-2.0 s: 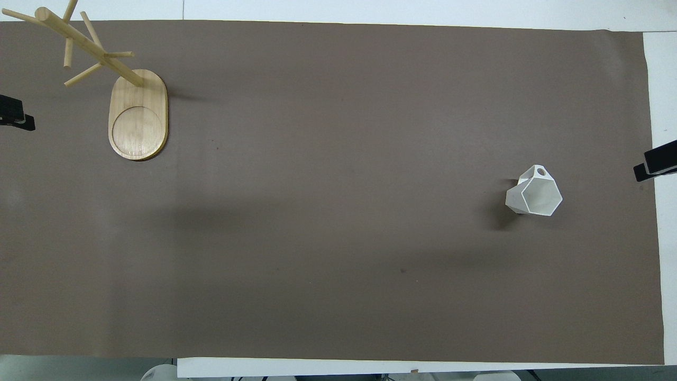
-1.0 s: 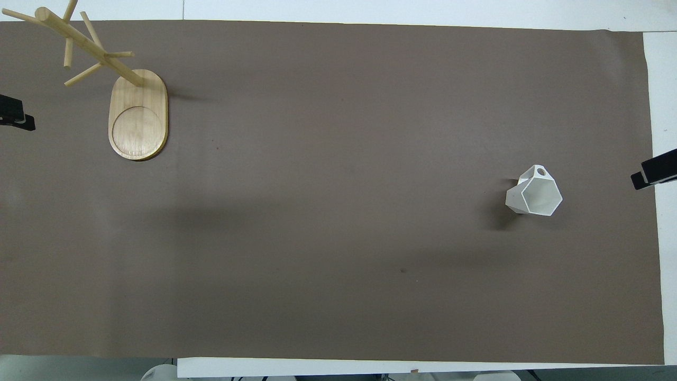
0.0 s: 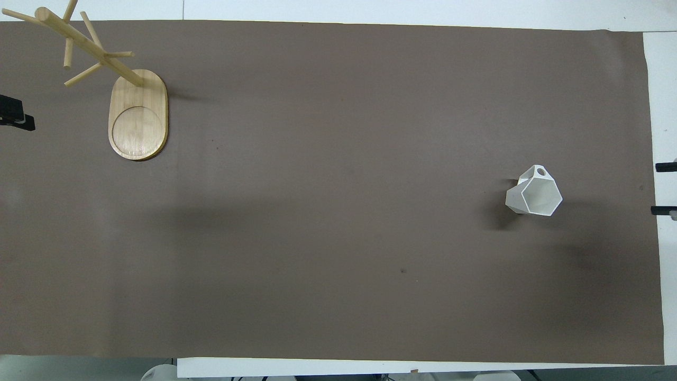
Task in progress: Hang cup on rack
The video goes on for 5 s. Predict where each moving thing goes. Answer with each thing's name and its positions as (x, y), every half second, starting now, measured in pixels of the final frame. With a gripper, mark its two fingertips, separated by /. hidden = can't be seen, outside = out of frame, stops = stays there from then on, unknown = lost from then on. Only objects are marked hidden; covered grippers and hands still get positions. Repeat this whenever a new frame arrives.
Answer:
white hexagonal cup: (534, 193) (534, 193) (534, 193) (534, 192) (532, 190) (533, 191) (528, 193) (491, 165) (400, 125) (373, 130) (343, 136)
robot's left gripper: (26, 123)/outside (26, 123)/outside (26, 123)/outside (26, 123)/outside (26, 123)/outside (26, 123)/outside (26, 123)/outside (30, 123)/outside (70, 142)/(13, 148) (231, 135)/(178, 143) (330, 143)/(281, 157)
robot's right gripper: (658, 169)/(654, 208) (581, 181)/(582, 221) (553, 182)/(553, 219) (540, 178)/(540, 215) (529, 175)/(529, 213) (521, 180)/(522, 218) (509, 182)/(511, 216) (471, 154)/(473, 186) (393, 120)/(389, 154) (369, 124)/(363, 158) (336, 127)/(327, 162)

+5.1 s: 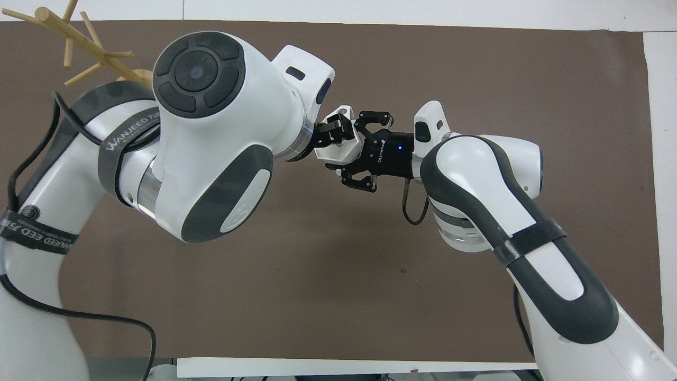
white hexagonal cup: (338, 137) (342, 135) (343, 136) (345, 138) (343, 137) (341, 134) (294, 97) (223, 65) (179, 70) (148, 71) (137, 76)
robot's left gripper: (333, 141)/(284, 154) (318, 126)/(271, 142) (323, 135)/(283, 149) (322, 146)/(311, 150) (321, 145)/(318, 146) (321, 142)/(319, 143) (279, 111)/(277, 113) (201, 78)/(200, 80) (147, 84)/(146, 86) (125, 87)/(124, 89) (114, 88)/(110, 100)
robot's right gripper: (336, 129)/(326, 163) (341, 128)/(331, 162) (341, 129)/(331, 163) (340, 131)/(330, 165) (341, 130)/(330, 164) (353, 120)/(340, 162) (434, 124)/(430, 168) (529, 131)/(531, 176) (616, 125)/(609, 171) outside/(658, 191) outside/(655, 175)

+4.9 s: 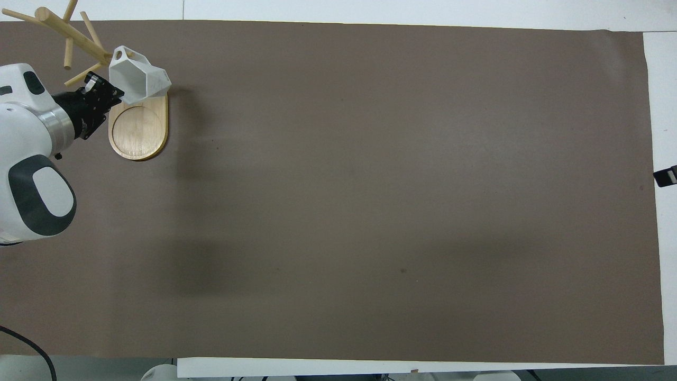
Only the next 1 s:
robot's left gripper: (115, 89)/(113, 97) (109, 91)/(95, 127) (90, 143)/(46, 165)
robot's right gripper: outside/(658, 177) outside/(642, 175) outside/(646, 179)

